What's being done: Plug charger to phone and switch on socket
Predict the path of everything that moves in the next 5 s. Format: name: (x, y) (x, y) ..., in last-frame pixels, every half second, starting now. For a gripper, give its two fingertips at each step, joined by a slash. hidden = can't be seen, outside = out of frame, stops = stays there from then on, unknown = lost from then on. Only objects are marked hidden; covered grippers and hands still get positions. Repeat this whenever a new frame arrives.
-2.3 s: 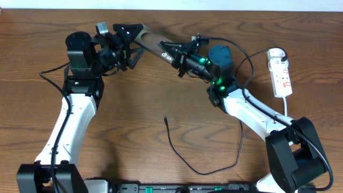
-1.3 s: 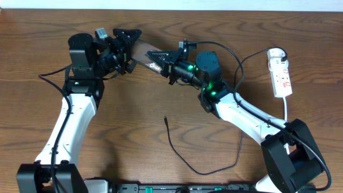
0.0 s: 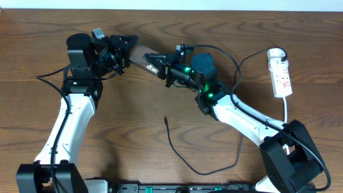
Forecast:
bronze Galaxy smartphone: (141, 56) (141, 56) (140, 56) (139, 56) (139, 55) (138, 55) (137, 54) (137, 54) (127, 53) (110, 58) (102, 65)
robot's left gripper: (137, 45)/(137, 37) (137, 45)/(137, 37) (136, 45)/(137, 37) (136, 43)/(136, 39) (135, 43)/(135, 39) (135, 42)/(135, 41) (135, 42)/(135, 41) (134, 41)/(134, 40) (129, 39)/(129, 39) (97, 42)/(97, 42) (100, 48)/(100, 48)
robot's right gripper: (145, 57)/(145, 58) (145, 57)/(145, 58) (145, 57)/(145, 58) (143, 57)/(143, 58) (143, 57)/(143, 58) (142, 57)/(142, 57) (142, 57)/(142, 57) (138, 53)/(138, 71) (136, 52)/(137, 75) (142, 46)/(146, 60) (154, 52)/(171, 64)

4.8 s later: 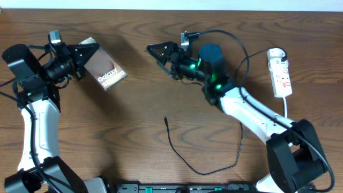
bronze Galaxy smartphone: (102, 63) (101, 67) (101, 67) (80, 72) (75, 73) stops
robot's left gripper: (99, 47)/(98, 46) (101, 49)/(101, 48) (101, 49)/(101, 48) (76, 53)/(76, 52) (72, 54)/(72, 54) stops
robot's right gripper: (149, 49)/(159, 61) (172, 75)/(196, 85) (166, 104)/(192, 107) (160, 123)/(184, 124) (161, 126)/(182, 125) (159, 125)/(176, 122) (161, 125)/(175, 122) (164, 124)/(172, 123) (167, 123)/(170, 123) stops

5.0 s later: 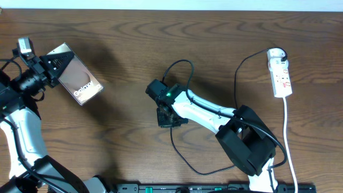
bronze Galaxy smartphone: (74, 74) (74, 74) (74, 74) (74, 74) (78, 73) (84, 72) (90, 71) (96, 69) (102, 67) stops
black charger cable: (237, 160) (237, 160) (237, 160) (229, 150) (223, 145) (216, 143) (210, 141) (208, 140) (207, 139) (205, 138) (205, 136)
robot's left gripper: (72, 55)/(72, 54) (72, 55)/(72, 54) (72, 55)/(72, 54) (73, 55)/(72, 55) (75, 55)/(75, 54) (90, 53)/(90, 53) (93, 52)/(94, 52) (96, 51)/(96, 51) (106, 49)/(106, 49) stops
robot's right gripper: (169, 124)/(171, 124) (169, 124)/(170, 124) (169, 124)/(169, 124) (169, 107)/(169, 107) (139, 108)/(139, 108) (137, 109)/(137, 109) (134, 105)/(134, 105) (130, 106)/(130, 106) (126, 108)/(126, 108) (125, 107)/(125, 107) (123, 104)/(123, 104)

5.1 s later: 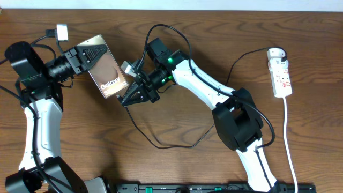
bronze Galaxy smartphone: (102, 66) (102, 66) (102, 66) (101, 64) (99, 63) (97, 61) (94, 59) (92, 57) (91, 55) (89, 53) (89, 52)
black charger cable: (205, 135) (204, 135) (204, 135) (203, 134) (202, 133) (201, 132) (199, 130) (198, 128) stops
robot's left gripper: (105, 48)/(105, 48) (105, 48)/(105, 48) (105, 47)/(105, 47) (103, 45)/(103, 45) (102, 44)/(102, 44) (100, 43)/(100, 43) (98, 42)/(99, 42) (95, 39)/(96, 39) stops
robot's right gripper: (122, 104)/(122, 104) (123, 101)/(123, 101) (124, 99)/(124, 99) (122, 96)/(122, 96) (121, 95)/(121, 95) (118, 92)/(118, 92) (116, 90)/(116, 90) (114, 86)/(114, 86) (113, 84)/(113, 84) (112, 82)/(112, 82) (112, 80)/(112, 80)

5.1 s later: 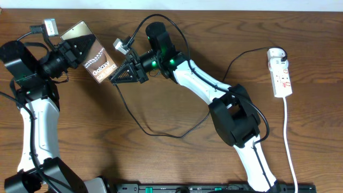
bronze Galaxy smartphone: (89, 52) (89, 51) (94, 58) (96, 60) (100, 68) (104, 77) (104, 78) (103, 82) (112, 89) (120, 96) (126, 102)
black charger cable: (196, 127) (196, 127) (200, 129) (201, 129) (205, 132) (209, 134) (210, 134) (210, 136) (214, 140) (218, 144) (222, 147)
robot's left gripper: (94, 38)/(95, 38) (94, 38)/(95, 38) (99, 43)/(100, 43) (100, 44)/(101, 44) (104, 53)/(104, 52) (109, 64)/(109, 64) (108, 64)/(109, 64) (106, 69)/(107, 69) (107, 78)/(108, 78) (122, 86)/(122, 86) (125, 91)/(126, 90)
robot's right gripper: (112, 79)/(112, 79) (112, 79)/(112, 79) (112, 75)/(111, 70) (111, 76)/(109, 63) (125, 48)/(123, 37) (178, 3)/(179, 7) outside/(219, 12) (227, 12)/(245, 25) (214, 43)/(240, 50) (192, 57)/(222, 58) (190, 58)/(220, 58)

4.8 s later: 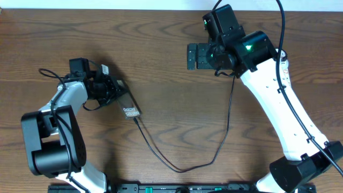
bronze Galaxy smartphone: (125, 100) (127, 106) (127, 107) (127, 107) (128, 107) (130, 107) (132, 108) stops
black charger cable: (221, 146) (223, 148) (223, 148) (223, 148) (225, 148) (227, 148) (230, 148) stops
robot's left gripper: (126, 91)/(126, 90) (126, 97)/(126, 97) (126, 99)/(127, 98) (126, 99)/(127, 98) (125, 100)/(129, 97) (124, 102)/(132, 95) (124, 106)/(132, 97) (122, 111)/(131, 102) (118, 116)/(128, 106) (115, 118)/(127, 108) (95, 104)/(113, 93)

